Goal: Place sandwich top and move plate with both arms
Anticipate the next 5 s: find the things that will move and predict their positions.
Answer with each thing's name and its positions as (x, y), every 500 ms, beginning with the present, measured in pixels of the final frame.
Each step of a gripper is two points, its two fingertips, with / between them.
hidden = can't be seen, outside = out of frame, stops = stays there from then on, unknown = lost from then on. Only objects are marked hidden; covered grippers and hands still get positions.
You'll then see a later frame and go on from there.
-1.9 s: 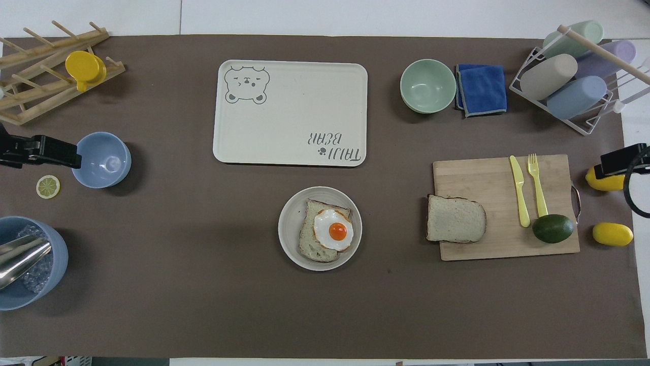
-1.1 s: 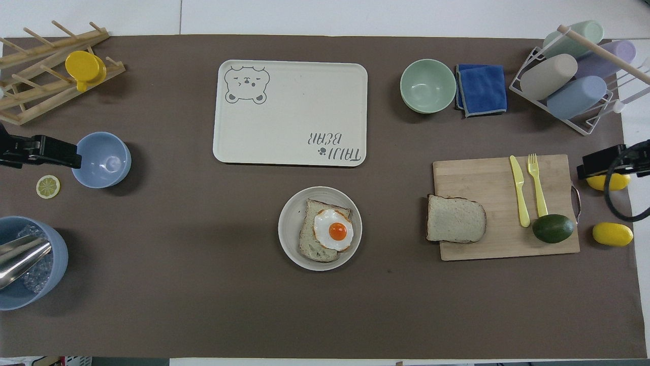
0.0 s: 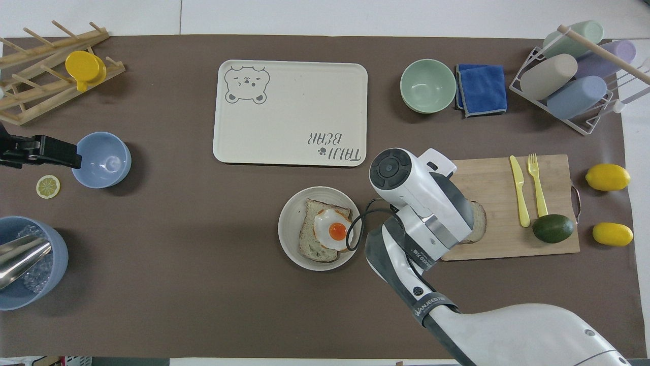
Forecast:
plain bread slice: (456, 220) (456, 220) (460, 221) (385, 214) (335, 217) (327, 224) hidden (324, 225) stops
robot's left gripper: (73, 160)/(17, 161) (73, 160)/(17, 161) (73, 160)/(17, 161) (74, 160)/(18, 161) (73, 160)/(17, 161) (71, 160)/(15, 161) (72, 164)/(17, 165) (147, 185)/(99, 185) (245, 206)/(207, 209) (268, 223)/(233, 225) (283, 229)/(253, 232)
robot's right gripper: (449, 205)/(412, 208) (459, 210)/(426, 214) (445, 216)/(435, 218) (387, 207)/(384, 208) (320, 218)/(316, 218) (312, 223)/(300, 224) (336, 201)/(294, 201) (478, 156)/(429, 153) (604, 171)/(547, 169) (608, 174)/(553, 173) (619, 174)/(565, 174)

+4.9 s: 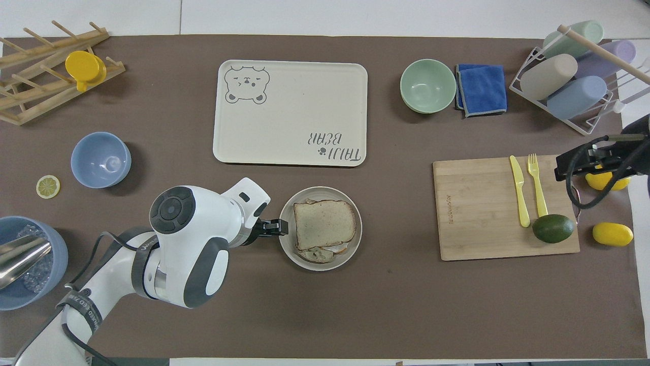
plain bread slice: (324, 225) (324, 225) (324, 225) (322, 223) (304, 189) (290, 136) (282, 102) stops
round white plate: (320, 229) (320, 229) (320, 229) (320, 228) (300, 195) (288, 142) (280, 109) stops
bread slice with egg topping: (324, 231) (324, 231) (324, 231) (320, 232) (299, 200) (287, 147) (280, 113) stops
fried egg: (333, 230) (333, 230) (333, 230) (330, 232) (311, 201) (298, 148) (290, 114) stops
robot's left gripper: (281, 228)/(251, 231) (294, 233)/(267, 235) (292, 234)/(273, 236) (287, 234)/(283, 234) (258, 197)/(256, 197) (242, 132)/(241, 133) (240, 113)/(239, 113) (242, 113)/(241, 114) (231, 91)/(208, 103) (129, 86)/(86, 102) (80, 153)/(23, 164)
robot's right gripper: (614, 173)/(559, 174) (632, 174)/(577, 174) (635, 174)/(579, 173) (632, 173)/(576, 173) (631, 173)/(575, 173) (630, 173)/(575, 173) (630, 173)/(575, 173) (630, 173)/(575, 173) (630, 173)/(574, 173) (629, 172)/(574, 173) (619, 171)/(564, 174)

